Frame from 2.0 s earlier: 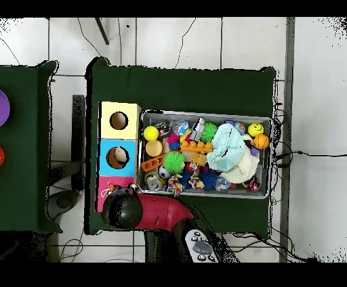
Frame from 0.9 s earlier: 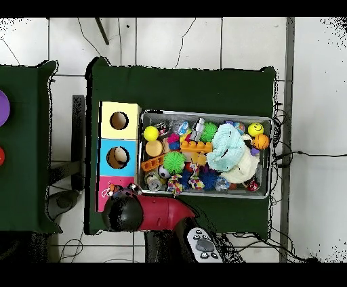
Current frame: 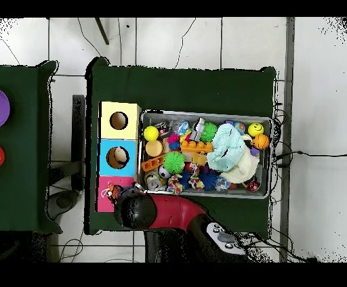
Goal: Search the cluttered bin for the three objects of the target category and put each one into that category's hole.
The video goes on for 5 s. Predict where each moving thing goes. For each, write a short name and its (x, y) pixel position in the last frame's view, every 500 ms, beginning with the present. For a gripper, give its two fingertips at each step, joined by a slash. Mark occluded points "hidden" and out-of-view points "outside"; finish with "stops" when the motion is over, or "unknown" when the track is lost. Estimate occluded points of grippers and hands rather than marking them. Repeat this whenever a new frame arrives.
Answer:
gripper: (126, 192)/(126, 192) (121, 184)/(121, 184) (117, 182)/(117, 182) (118, 183)/(118, 183) (118, 186)/(118, 186) (119, 190)/(119, 190) (123, 194)/(123, 194) stops

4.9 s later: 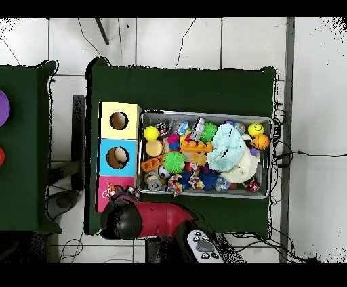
gripper: (124, 193)/(124, 193) (124, 193)/(124, 193) (123, 193)/(123, 193) (113, 190)/(113, 190) (112, 187)/(112, 187) (110, 187)/(110, 187) (113, 196)/(113, 196) (115, 201)/(115, 201) (118, 195)/(118, 195) (134, 184)/(134, 184) (154, 175)/(154, 175)

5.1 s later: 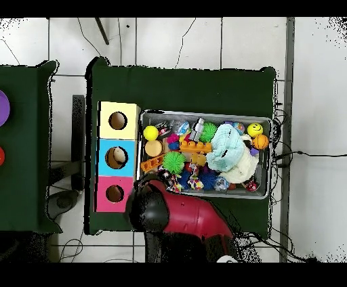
gripper: (156, 173)/(156, 173) (171, 160)/(171, 160) (189, 154)/(189, 154) (197, 155)/(197, 155) (193, 147)/(193, 147) (191, 145)/(194, 142) (197, 152)/(205, 145) (203, 158)/(210, 150) (195, 160)/(202, 152) (190, 161)/(196, 152) (189, 160)/(195, 152)

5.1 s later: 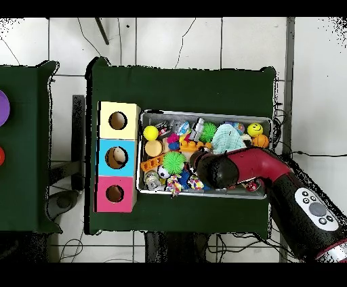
gripper: (190, 161)/(195, 152) (188, 164)/(193, 155) (189, 165)/(194, 156) (192, 163)/(197, 154) (198, 162)/(203, 153) (201, 162)/(205, 152) (202, 161)/(206, 152) (203, 161)/(207, 152) (205, 160)/(208, 152) (211, 155)/(211, 155) (211, 157)/(212, 157)

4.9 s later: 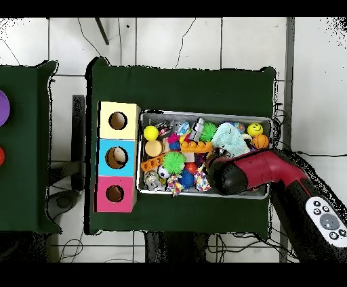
tan animal toy: (213, 156) (206, 153) (191, 153) (178, 154) (169, 153) (156, 154) (142, 160) hidden hidden hidden (128, 166)
multicoloured polka-dot cloth: (202, 177) (195, 173) (183, 166) (172, 162) (165, 163) (156, 164) hidden hidden hidden hidden hidden
gripper: (213, 156)/(213, 156) (205, 155)/(205, 155) (191, 154)/(191, 154) (179, 153)/(179, 153) (174, 152)/(174, 152) (159, 154)/(159, 154) (143, 158)/(143, 158) (146, 163)/(146, 162) (148, 166)/(148, 166) (137, 169)/(137, 169) (132, 166)/(132, 166)

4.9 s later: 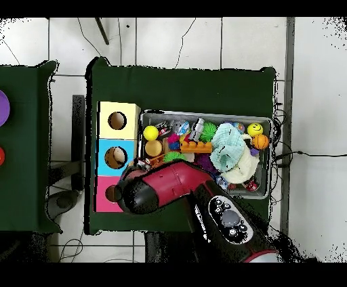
tan animal toy: (130, 168) (122, 158) (116, 157) (116, 156) (127, 140) (149, 120) (167, 118) (179, 117) (178, 117) (181, 121) (184, 126)
multicoloured polka-dot cloth: hidden hidden hidden hidden hidden hidden (173, 131) (179, 131) (175, 130) (179, 132) (180, 134)
gripper: (135, 167)/(135, 167) (125, 159)/(125, 158) (121, 158)/(121, 158) (120, 160)/(120, 160) (130, 141)/(130, 141) (150, 123)/(150, 123) (169, 119)/(169, 119) (182, 118)/(182, 117) (180, 116)/(180, 116) (183, 121)/(183, 121) (186, 128)/(186, 128)

